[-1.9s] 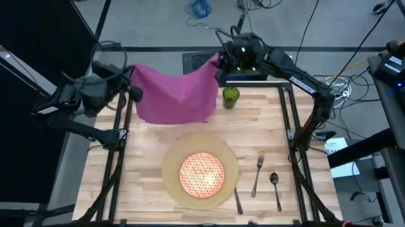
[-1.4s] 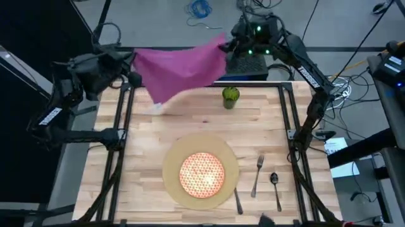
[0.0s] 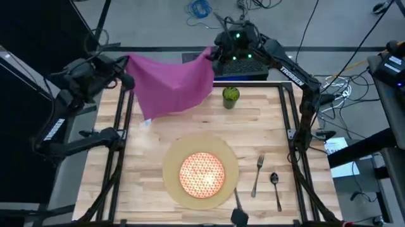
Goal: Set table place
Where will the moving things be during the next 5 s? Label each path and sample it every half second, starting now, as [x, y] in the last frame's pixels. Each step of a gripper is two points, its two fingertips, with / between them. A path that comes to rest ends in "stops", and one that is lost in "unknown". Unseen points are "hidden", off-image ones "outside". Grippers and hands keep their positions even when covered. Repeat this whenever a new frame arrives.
purple cloth napkin: [170, 85] [179, 102] [188, 118] [192, 126] stops
left gripper: [128, 56]/[128, 59] [123, 82]/[124, 87] [118, 108]/[120, 115] [120, 121]/[120, 129] [123, 109]/[121, 116] [142, 84]/[139, 90] [165, 122]/[163, 125] [167, 140]/[168, 145] [163, 147]/[167, 156] [169, 150]/[173, 158] [171, 147]/[176, 155]
right gripper: [207, 55]/[208, 58] [216, 81]/[217, 83] [225, 106]/[226, 108] [230, 124]/[231, 127] [232, 135]/[233, 138] [231, 132]/[232, 135] [231, 130]/[232, 132] [230, 130]/[231, 133] stops

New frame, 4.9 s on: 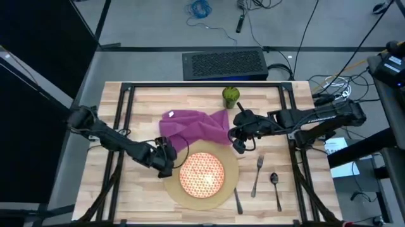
purple cloth napkin: [194, 128] [194, 128] [194, 128] [194, 128] [194, 130] [196, 136] [194, 133] [192, 120] [189, 107] [186, 93] [185, 103]
left gripper: [171, 148]/[175, 155] [173, 146]/[177, 153] [173, 148]/[176, 152] [173, 149]/[175, 151] [170, 149]/[171, 151] [156, 149]/[158, 151] [151, 134]/[153, 136] [151, 111]/[152, 113] [151, 88]/[151, 90] [151, 65]/[151, 67] [136, 94]/[135, 96]
right gripper: [228, 132]/[229, 134] [228, 132]/[229, 134] [228, 132]/[229, 134] [228, 132]/[229, 135] [232, 134]/[232, 137] [234, 141]/[235, 144] [227, 131]/[228, 134] [220, 107]/[221, 110] [214, 83]/[215, 85] [207, 59]/[208, 61] [216, 81]/[218, 83]

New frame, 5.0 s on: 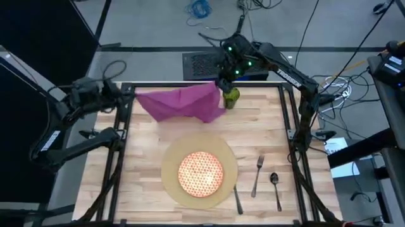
purple cloth napkin: [185, 103] [182, 119] [190, 127] [193, 135] [196, 144] stops
left gripper: [136, 94]/[135, 96] [134, 115]/[133, 117] [161, 120]/[160, 122] [158, 143]/[158, 145] [156, 165]/[155, 168] [154, 162]/[155, 167] [152, 152]/[154, 160] [156, 144]/[159, 154] [158, 140]/[161, 149] [163, 139]/[166, 148] [166, 155]/[170, 163]
right gripper: [216, 81]/[218, 83] [213, 112]/[215, 113] [223, 119]/[224, 120] [230, 131]/[231, 134] [237, 144]/[238, 147] [237, 137]/[239, 141] [234, 125]/[238, 130] [230, 117]/[235, 122] [230, 118]/[235, 123] [232, 119]/[237, 124] [238, 134]/[241, 141]

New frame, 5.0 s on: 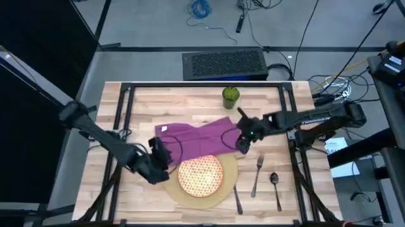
left gripper: [166, 155]/[170, 163] [164, 158]/[168, 165] [161, 160]/[166, 167] [160, 162]/[165, 168] [161, 163]/[165, 168] [161, 163]/[164, 168] [162, 164]/[164, 167] [162, 164]/[164, 166] [162, 164]/[164, 166] [161, 161]/[163, 163] [159, 156]/[161, 158]
right gripper: [238, 134]/[241, 141] [238, 136]/[241, 144] [239, 139]/[242, 146] [239, 141]/[242, 148] [239, 142]/[241, 149] [236, 143]/[239, 150] [235, 143]/[237, 150] [235, 144]/[237, 150] [234, 145]/[235, 149] [232, 142]/[234, 145] [230, 137]/[232, 140]

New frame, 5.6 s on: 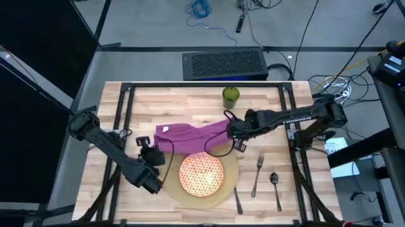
purple cloth napkin: [193, 138] [195, 132] [192, 118] [193, 125] [194, 125] [191, 123] [191, 127] [196, 131] [195, 130] [193, 125] [188, 119]
left gripper: [157, 150]/[158, 152] [153, 130]/[154, 132] [149, 114]/[151, 116] [149, 120]/[151, 122] [151, 118]/[152, 120] [158, 113]/[159, 115] [171, 115]/[173, 117] [189, 118]/[190, 122] [188, 117]/[190, 121] [179, 112]/[181, 116] [164, 108]/[165, 111]
right gripper: [228, 131]/[229, 133] [225, 110]/[226, 113] [227, 100]/[228, 102] [236, 108]/[237, 110] [232, 106]/[233, 109] [219, 105]/[220, 107] [207, 110]/[208, 113] [199, 113]/[201, 115] [197, 112]/[198, 114] [202, 107]/[203, 110] [207, 99]/[208, 101]

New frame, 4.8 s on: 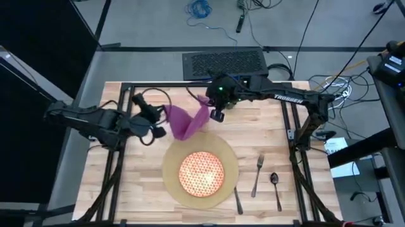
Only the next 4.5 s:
purple cloth napkin: [188, 120] [188, 117] [186, 106] [186, 106] [191, 112] [194, 111] [194, 109] [192, 111] [189, 113] [187, 118]
left gripper: [165, 107]/[166, 110] [163, 109]/[164, 112] [166, 98]/[166, 101] [167, 111]/[168, 114] [168, 131]/[170, 133] [170, 126]/[171, 129] [170, 116]/[171, 119] [167, 122]/[168, 125] [165, 128]/[166, 131] [167, 135]/[167, 138]
right gripper: [208, 101]/[209, 103] [206, 95]/[207, 98] [201, 85]/[202, 87] [204, 84]/[205, 86] [211, 80]/[213, 82] [212, 78]/[214, 80] [210, 79]/[212, 81] [211, 82]/[212, 84] [212, 85]/[213, 87] [207, 92]/[208, 94]

